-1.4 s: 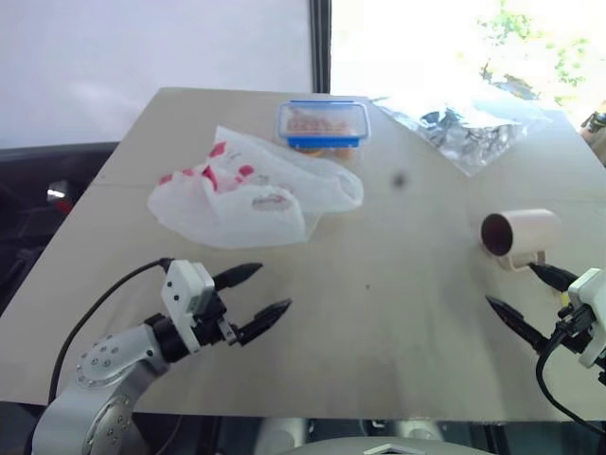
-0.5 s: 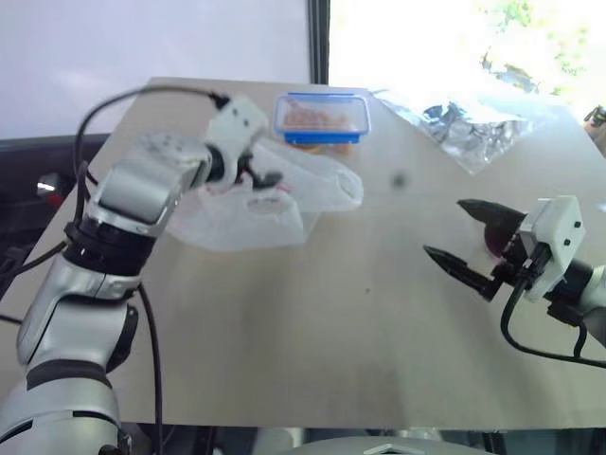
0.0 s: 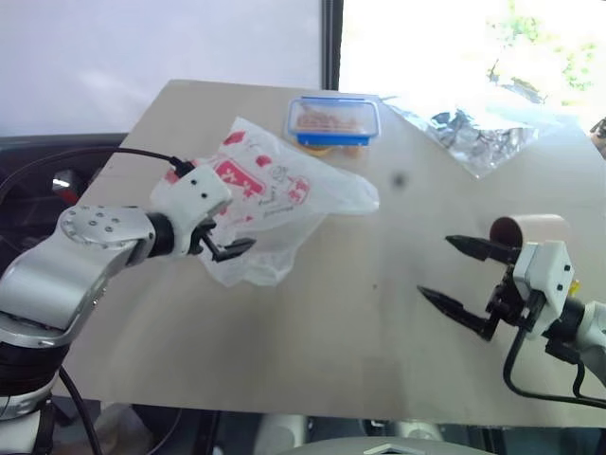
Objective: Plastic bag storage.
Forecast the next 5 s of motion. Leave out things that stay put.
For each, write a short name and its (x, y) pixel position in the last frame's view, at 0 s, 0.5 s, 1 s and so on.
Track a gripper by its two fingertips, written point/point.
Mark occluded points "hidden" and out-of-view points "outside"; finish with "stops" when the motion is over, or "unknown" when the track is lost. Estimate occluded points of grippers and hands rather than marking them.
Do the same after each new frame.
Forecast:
white plastic bag with red print: (261, 199) (263, 198) (265, 198) (266, 197) (263, 197) (260, 196) (268, 191) (283, 187) (290, 187) (288, 187) (290, 193)
left gripper: (223, 207)/(256, 241) (229, 180)/(253, 204) (236, 154)/(251, 166) (253, 172)/(262, 178) (256, 182)/(266, 187) (259, 192)/(270, 196) (266, 136)/(272, 139) (295, 103)/(299, 106) (294, 99)/(299, 102) (286, 99)/(290, 102) (294, 109)/(298, 112)
right gripper: (417, 286)/(445, 238) (421, 292)/(451, 244) (426, 299)/(457, 250) (433, 305)/(464, 257) (435, 316)/(465, 263) (437, 327)/(466, 270) (461, 309)/(493, 266) (540, 289)/(567, 270) (552, 294)/(572, 278) (520, 276)/(536, 267) (547, 286)/(574, 275)

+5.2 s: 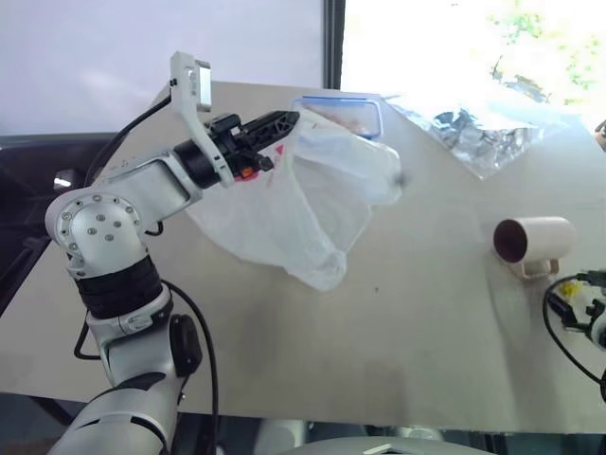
white plastic bag with red print: (291, 194) (287, 202) (283, 209) (289, 205) (293, 202) (294, 201) (293, 201) (291, 201) (295, 202) (290, 203) (285, 202)
pale pink mug: (533, 244) (522, 236) (512, 228) (520, 230) (520, 230) (489, 224) (409, 213) (328, 202) (306, 198) stops
left gripper: (296, 112)/(300, 115) (287, 118)/(292, 122) (278, 125)/(283, 128) (276, 122)/(281, 126) (283, 118)/(287, 122) (282, 116)/(286, 119) (274, 113)/(278, 117) (266, 111)/(271, 114) (281, 151)/(294, 164) (288, 246)/(304, 271) (289, 285)/(305, 309)
right gripper: (546, 293)/(578, 280) (428, 247)/(448, 237) (310, 202)/(319, 193) (344, 213)/(355, 201) (443, 246)/(459, 231) (451, 251)/(465, 233) (380, 240)/(391, 211) (308, 229)/(317, 189) (328, 222)/(343, 177) (372, 204)/(401, 169) (389, 177)/(408, 147)

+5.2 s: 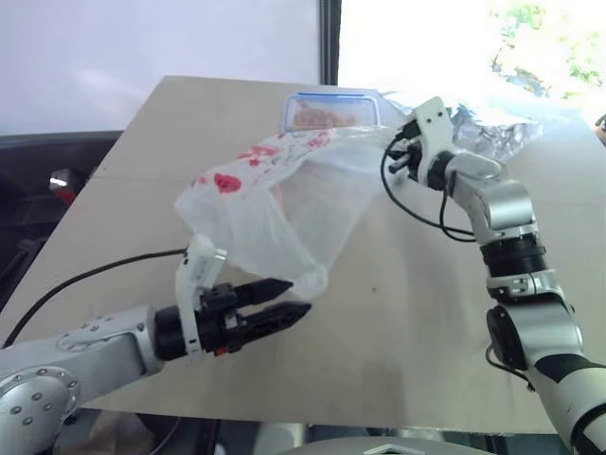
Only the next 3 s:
white plastic bag with red print: (285, 201) (310, 156) (335, 112) (371, 96) (399, 149) (392, 218) (394, 239)
pale pink mug: (306, 199) (339, 146) (373, 93) (399, 90) (401, 155) (395, 195) (400, 204)
left gripper: (294, 283)/(312, 305) (255, 174)/(268, 188) (217, 65)/(225, 70) (229, 5)/(234, 6) (291, 82)/(296, 85) (294, 207)/(305, 214) (258, 242)/(278, 266)
right gripper: (388, 167)/(399, 135) (445, 103)/(453, 83) (501, 39)/(507, 31) (545, 22)/(550, 20) (537, 127)/(543, 123) (491, 259)/(504, 242) (478, 294)/(518, 262)

